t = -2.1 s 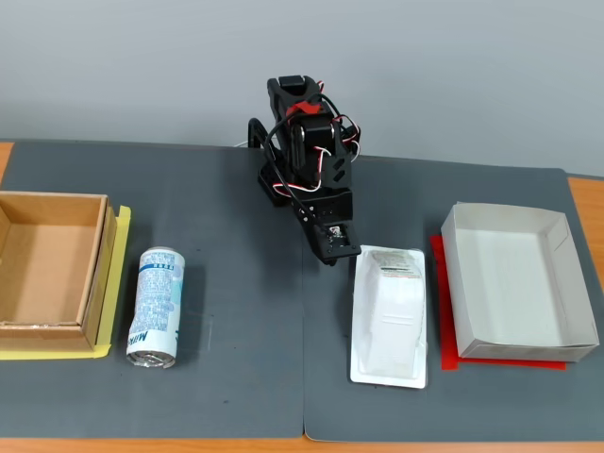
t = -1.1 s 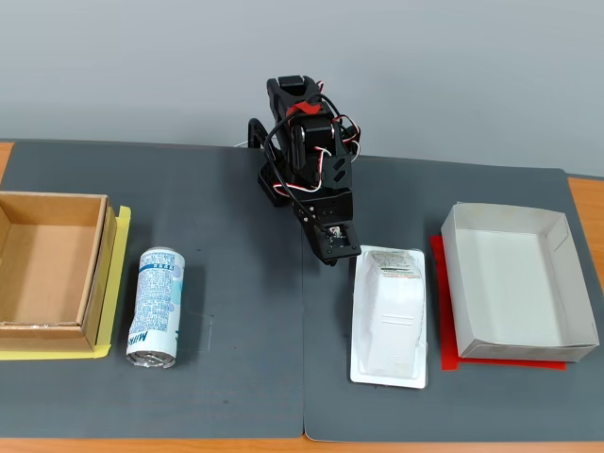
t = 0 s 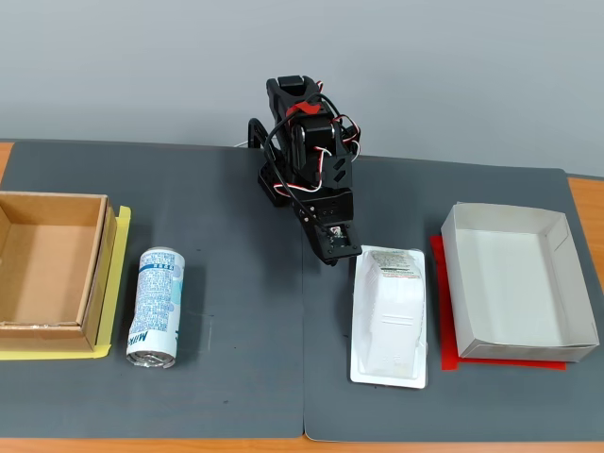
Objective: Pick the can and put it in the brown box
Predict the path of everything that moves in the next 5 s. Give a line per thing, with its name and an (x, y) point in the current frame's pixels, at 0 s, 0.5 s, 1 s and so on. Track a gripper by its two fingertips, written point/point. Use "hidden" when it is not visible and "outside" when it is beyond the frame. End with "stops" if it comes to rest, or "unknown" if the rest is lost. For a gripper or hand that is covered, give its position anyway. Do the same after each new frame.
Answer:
gripper: (331, 267)/(331, 267) (336, 264)/(336, 264) (305, 273)/(305, 273) (209, 264)/(209, 264) (163, 274)/(154, 270) (174, 294)/(126, 276) (192, 296)/(138, 283) (188, 309)/(136, 297) (187, 312)/(137, 300) (180, 314)/(156, 307) (177, 313)/(154, 307)

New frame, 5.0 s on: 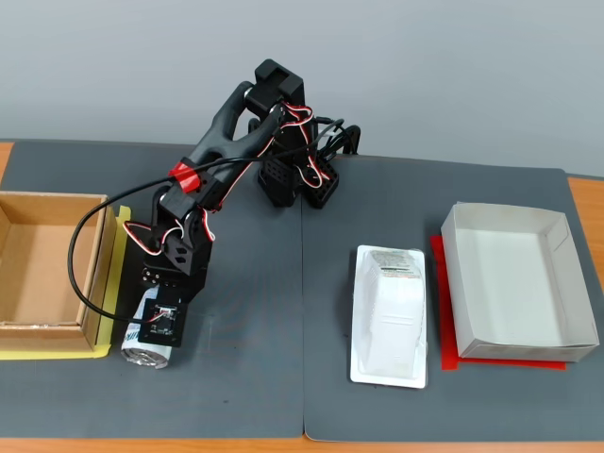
white and blue drink can: (157, 306) (149, 301) (156, 277) (136, 244) (91, 226) (53, 224) (24, 224) (15, 236) (14, 246) (24, 269) (65, 269)
gripper: (177, 313)/(154, 307) (165, 308)/(141, 300) (175, 280)/(150, 270) (157, 249)/(130, 238) (108, 221)/(82, 208) (76, 228)/(49, 217) (34, 226)/(8, 212) (33, 242)/(6, 231) (34, 243)/outside (34, 243)/(1, 228) (39, 242)/(38, 242)

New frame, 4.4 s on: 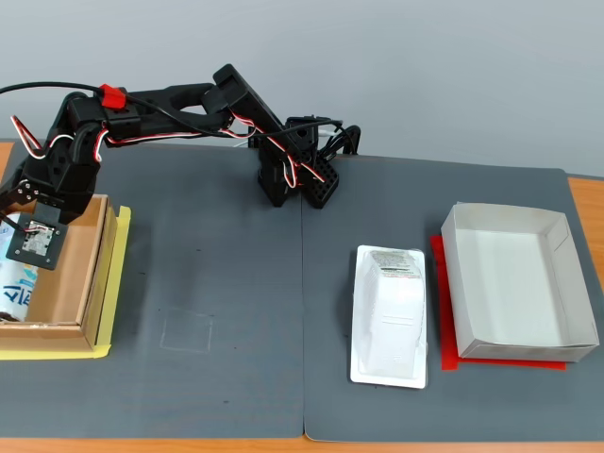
white and blue drink can: (16, 269) (57, 269) (65, 269) stops
gripper: (34, 243)/outside (35, 243)/(34, 243) (97, 248)/(97, 248) (195, 260)/(195, 260) (285, 248)/(285, 248) (315, 252)/(315, 252) (311, 281)/(310, 281) (304, 267)/(304, 267) stops

